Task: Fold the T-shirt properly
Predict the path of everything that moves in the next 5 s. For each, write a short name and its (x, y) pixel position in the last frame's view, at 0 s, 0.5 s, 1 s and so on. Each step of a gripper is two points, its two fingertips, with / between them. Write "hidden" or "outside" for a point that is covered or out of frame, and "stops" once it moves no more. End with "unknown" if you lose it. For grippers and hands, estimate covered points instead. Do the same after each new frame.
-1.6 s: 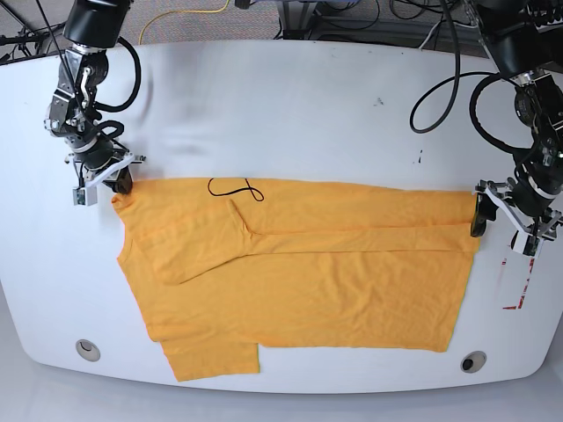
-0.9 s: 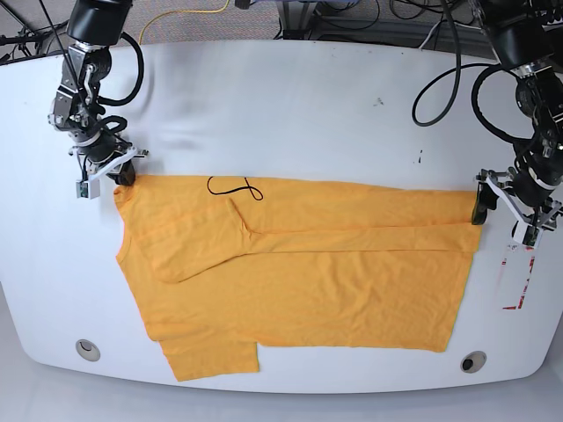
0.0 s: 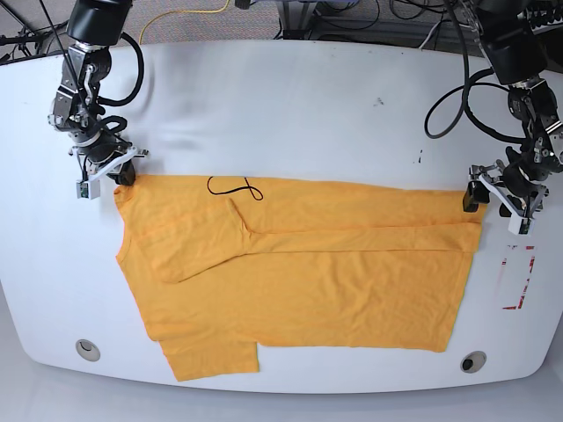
orange T-shirt: (293, 266) (293, 266) (293, 266) (293, 266) (295, 262) (297, 257) (299, 248) (305, 222) (307, 193) (303, 173) (304, 162)
robot's left gripper: (501, 222)/(470, 217) (496, 211)/(466, 208) (491, 208)/(461, 206) (475, 211)/(461, 211) (467, 210)/(466, 209) (471, 205)/(469, 205) (475, 185)/(473, 184) (482, 153)/(480, 152) (486, 123)/(484, 123) (483, 104)/(482, 103) (481, 88)/(479, 87)
robot's right gripper: (129, 187)/(128, 187) (129, 187)/(128, 187) (129, 187)/(128, 187) (129, 187)/(128, 187) (130, 187)/(129, 187) (129, 187)/(129, 187) (126, 174)/(125, 174) (130, 148)/(128, 148) (130, 118)/(128, 119) (124, 95)/(122, 95) (124, 85)/(123, 85)

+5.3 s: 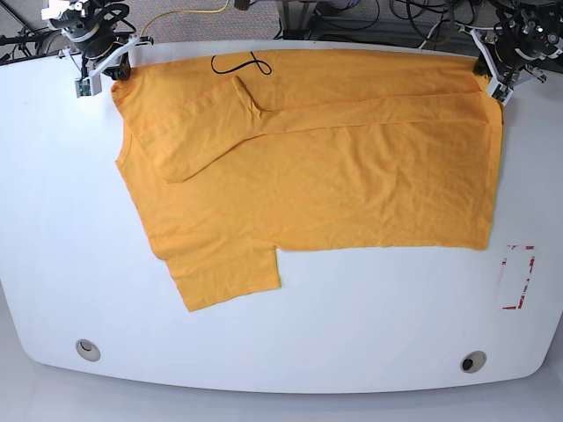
robot's left gripper: (480, 79)/(479, 78) (480, 77)/(478, 76) (480, 79)/(477, 77) (490, 86)/(469, 73) (501, 93)/(475, 78) (522, 114)/(495, 99) (559, 161)/(530, 150) outside/(549, 195) outside/(545, 223) outside/(543, 228) (556, 242)/(528, 240)
robot's right gripper: (124, 82)/(123, 82) (124, 80)/(122, 80) (123, 81)/(121, 81) (133, 83)/(113, 83) (132, 92)/(109, 93) (131, 118)/(107, 121) (130, 139)/(105, 143) (122, 183)/(96, 185) (143, 238)/(117, 241) (171, 265)/(147, 267) (177, 275)/(155, 274)

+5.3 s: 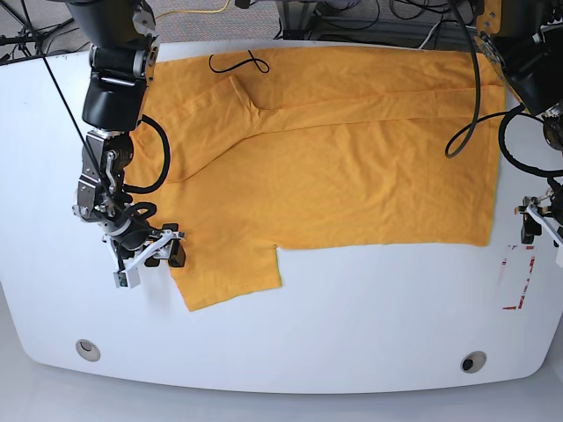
orange T-shirt: (303, 156) (303, 156) (303, 156) (301, 158) (285, 167) (270, 177) (263, 181) stops
robot's left gripper: (554, 251)/(526, 248) (532, 251)/(505, 246) (538, 249)/(511, 245) (536, 242)/(510, 239) (533, 237)/(506, 234) (534, 241)/(508, 238) (529, 241)/(503, 238) (528, 241)/(502, 237) (527, 245)/(500, 241) (527, 244)/(501, 241) (508, 244)/(482, 239)
robot's right gripper: (180, 270)/(158, 268) (186, 268)/(165, 266) (214, 260)/(193, 260) (216, 251)/(196, 251) (206, 259)/(188, 258) (172, 265)/(153, 262) (170, 270)/(152, 268) (180, 273)/(162, 272) (190, 272)/(170, 274) (178, 250)/(156, 256) (180, 215)/(157, 223)

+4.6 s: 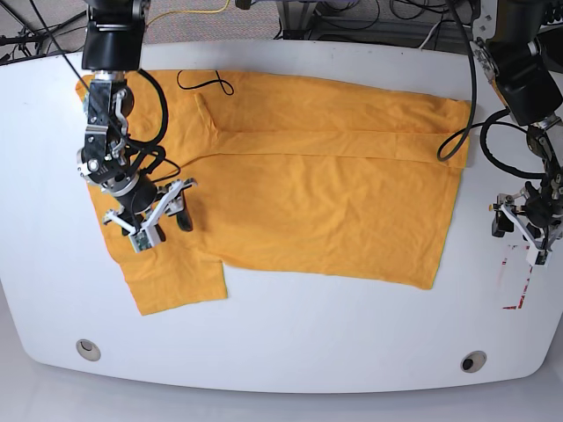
robot's left gripper: (524, 245)/(498, 241) (502, 241)/(475, 235) (500, 238)/(473, 233) (492, 230)/(466, 226) (490, 228)/(464, 223) (488, 214)/(462, 208) (485, 209)/(458, 202) (483, 193)/(456, 185) (466, 196)/(439, 188) (454, 191)/(427, 182) (453, 178)/(426, 166)
robot's right gripper: (186, 235)/(163, 242) (175, 207)/(151, 214) (153, 198)/(129, 201) (152, 189)/(128, 192) (153, 189)/(130, 192) (155, 185)/(132, 188) stops

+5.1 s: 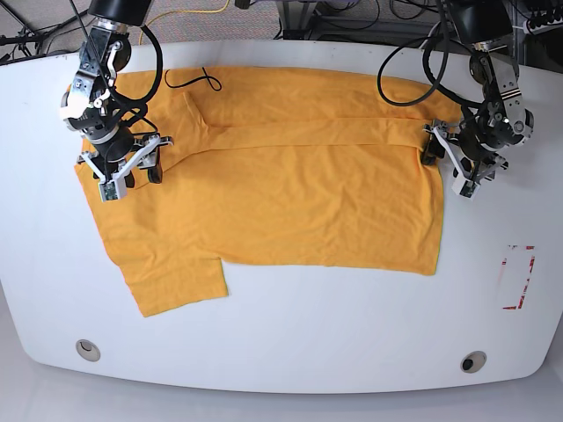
robot's left gripper: (453, 179)/(427, 168) (442, 176)/(437, 174) (456, 180)/(436, 173) (485, 185)/(456, 178) (451, 202)/(431, 195) (427, 186)/(424, 184) (470, 218)/(444, 201) (480, 258)/(454, 246) (460, 237)/(436, 224) (452, 217)/(427, 202) (452, 221)/(426, 206)
robot's right gripper: (157, 186)/(134, 189) (157, 185)/(134, 188) (157, 186)/(134, 189) (157, 185)/(134, 188) (157, 185)/(134, 187) (155, 185)/(132, 187) (140, 193)/(119, 193) (131, 206)/(111, 206) (135, 200)/(113, 202) (147, 195)/(125, 197) (144, 196)/(123, 196)

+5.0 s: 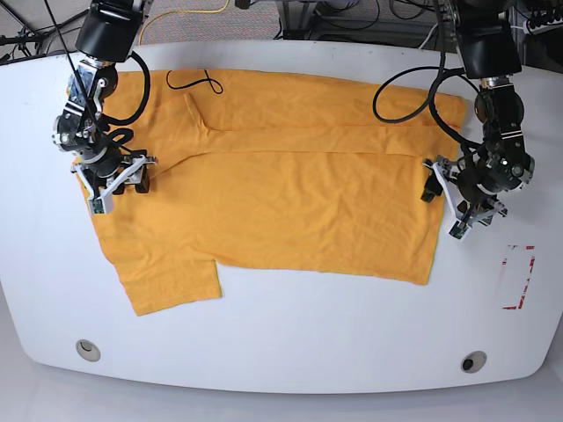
robot's left gripper: (452, 221)/(426, 206) (449, 218)/(424, 204) (452, 225)/(427, 210) (453, 228)/(427, 212) (459, 218)/(433, 202) (462, 196)/(436, 180) (468, 212)/(442, 196) (473, 210)/(447, 194) (466, 194)/(440, 178) (456, 183)/(430, 166) (472, 190)/(445, 173)
robot's right gripper: (144, 196)/(123, 196) (144, 204)/(124, 203) (143, 204)/(122, 204) (139, 213)/(118, 213) (139, 204)/(116, 205) (130, 205)/(95, 209) (120, 249)/(89, 247) (130, 225)/(100, 223) (128, 206)/(117, 206) (129, 188)/(110, 190) (135, 182)/(106, 189)

